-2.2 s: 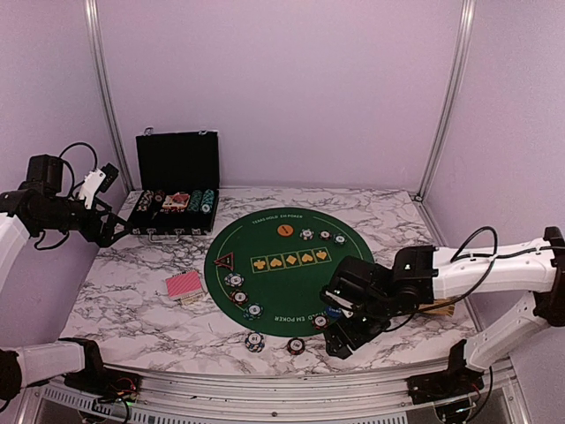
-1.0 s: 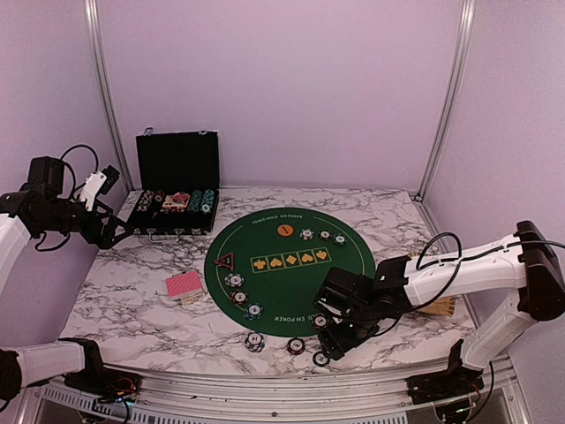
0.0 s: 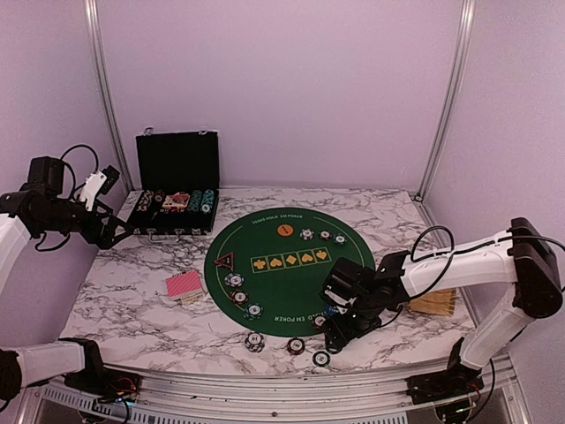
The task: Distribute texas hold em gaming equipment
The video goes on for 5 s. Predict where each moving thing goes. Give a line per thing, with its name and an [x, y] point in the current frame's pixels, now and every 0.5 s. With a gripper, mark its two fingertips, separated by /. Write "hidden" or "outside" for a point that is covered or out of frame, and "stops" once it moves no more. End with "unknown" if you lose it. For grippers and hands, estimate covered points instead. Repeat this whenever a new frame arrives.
robot's right gripper: [327, 345]/[352, 332] [329, 340]/[347, 330] [330, 337]/[342, 331] [336, 325]/[347, 320] [337, 329]/[355, 320] [334, 337]/[352, 328] [330, 336]/[343, 329] [337, 332]/[349, 325] [342, 305]/[355, 300] [363, 280]/[375, 277] [359, 286]/[371, 282]

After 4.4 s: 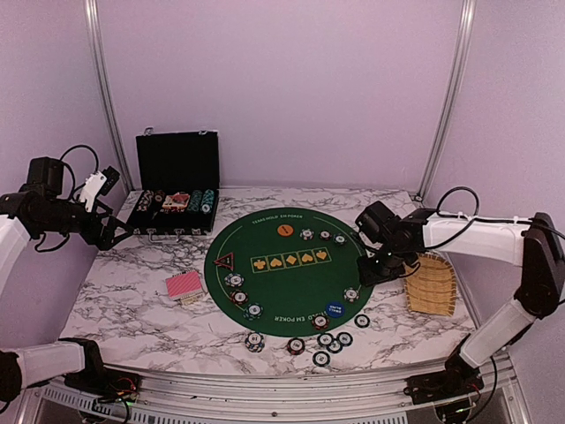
green poker chip: [362, 321] [362, 321] [362, 321] [362, 321] [362, 321] hidden hidden [359, 322] hidden hidden [313, 336]
robot's right gripper: [362, 281]/[375, 277] [359, 284]/[371, 281] [357, 284]/[376, 279] [356, 303]/[379, 295] [351, 324]/[373, 315] [351, 326]/[370, 319] [353, 323]/[366, 319] [349, 307]/[366, 301] [351, 323]/[371, 315] [352, 325]/[366, 319] [354, 317]/[366, 311]

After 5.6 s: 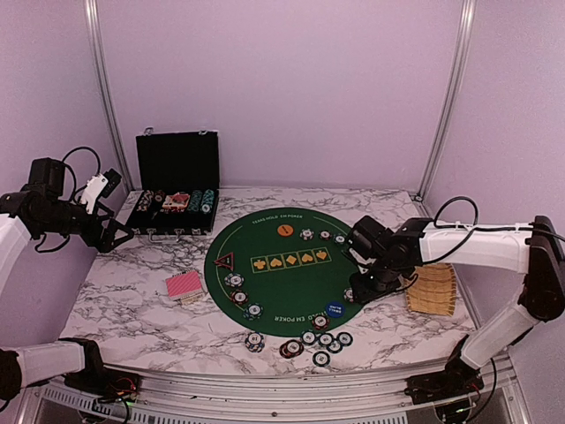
robot's left gripper: [113, 215]/[132, 234] [144, 252]/[158, 275] [160, 268]/[168, 295] [167, 273]/[172, 301] [169, 275]/[175, 303] [171, 276]/[176, 304] [171, 276]/[176, 303] [171, 277]/[175, 302] [172, 277]/[175, 297] [171, 278]/[174, 298] [169, 273]/[173, 293]
robot's right gripper: [354, 299]/[370, 293] [324, 276]/[353, 268] [318, 269]/[351, 261] [316, 266]/[349, 259] [317, 265]/[351, 259] [317, 265]/[351, 259] [317, 266]/[351, 259] [318, 266]/[350, 260] [316, 270]/[344, 265] [307, 273]/[333, 269] [305, 272]/[330, 269]

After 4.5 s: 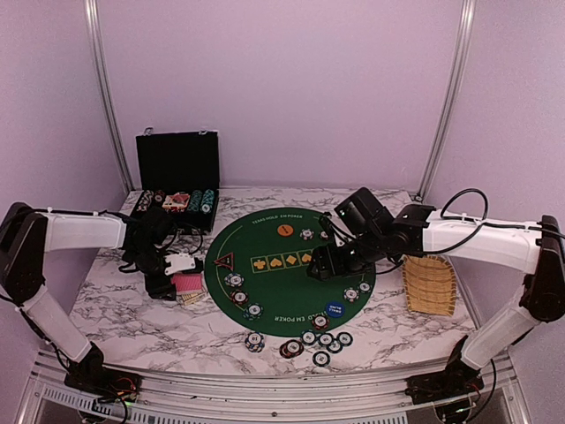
red-backed card deck: [185, 282] [184, 277] [190, 265] [200, 257] [208, 255] [211, 257] stops
robot's left gripper: [171, 278]/[174, 298] [170, 272]/[173, 292] [174, 263]/[179, 283] [188, 253]/[193, 274] [194, 251]/[199, 272] [198, 253]/[201, 274] [198, 253]/[202, 275] [197, 249]/[202, 277] [197, 241]/[200, 276] [216, 241]/[214, 277] [213, 239]/[210, 277]
robot's right gripper: [307, 273]/[333, 269] [305, 272]/[330, 268] [288, 266]/[313, 266] [244, 256]/[264, 267] [225, 247]/[239, 263] [218, 247]/[230, 264] [213, 247]/[221, 261] [213, 253]/[215, 257] stops

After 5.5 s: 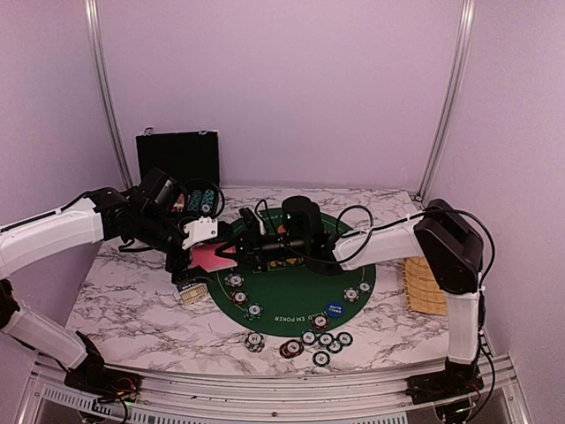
red-backed card deck: [215, 258] [216, 260] [220, 265] [220, 266] stops
robot's left gripper: [214, 243]/[214, 281] [221, 241]/[223, 280] [227, 241]/[232, 280] [227, 246]/[232, 284] [222, 258]/[225, 290] [222, 252]/[226, 281] [219, 257]/[222, 289] [219, 257]/[221, 282] [219, 258]/[222, 282] [217, 261]/[220, 285] [214, 263]/[216, 287]
robot's right gripper: [216, 254]/[218, 257] [218, 258]/[219, 261] [219, 266]/[221, 269] [220, 267]/[222, 269] [220, 265]/[222, 268] [221, 265]/[223, 268] [221, 264]/[223, 267] [221, 263]/[223, 266] [218, 262]/[224, 269] [216, 265]/[225, 274] [218, 267]/[227, 275]

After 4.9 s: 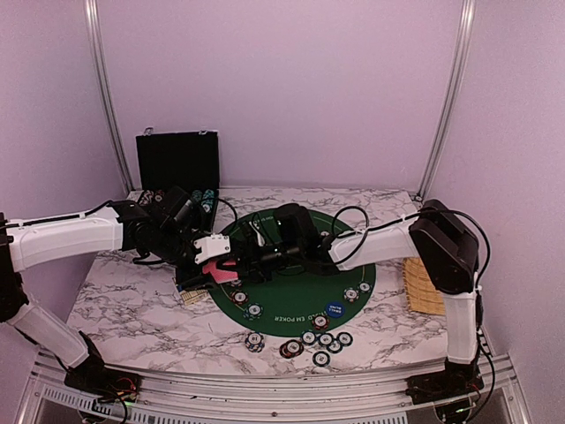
red-backed card deck: [219, 269] [218, 269] [220, 268] [217, 269] [216, 269] [214, 269] [212, 269] [207, 270] [204, 272] stops
red-backed playing card: hidden hidden hidden [218, 268] [220, 267] [223, 266] [225, 266] [238, 253] [252, 234] [243, 241] [234, 248]
robot's left gripper: [214, 263]/[216, 287] [212, 264]/[216, 287] [213, 263]/[217, 286] [209, 266]/[213, 288] [207, 267]/[211, 289] [206, 266]/[210, 288] [203, 268]/[208, 289] [199, 269]/[204, 290] [195, 271]/[200, 292] stops
robot's right gripper: [218, 267]/[227, 275] [220, 267]/[229, 275] [216, 265]/[226, 275] [220, 269]/[228, 276] [223, 269]/[228, 274] [228, 266]/[232, 269] [233, 269]/[235, 270] [247, 254]/[247, 254] [255, 231]/[255, 231] [233, 244]/[233, 244] [232, 251]/[237, 254]

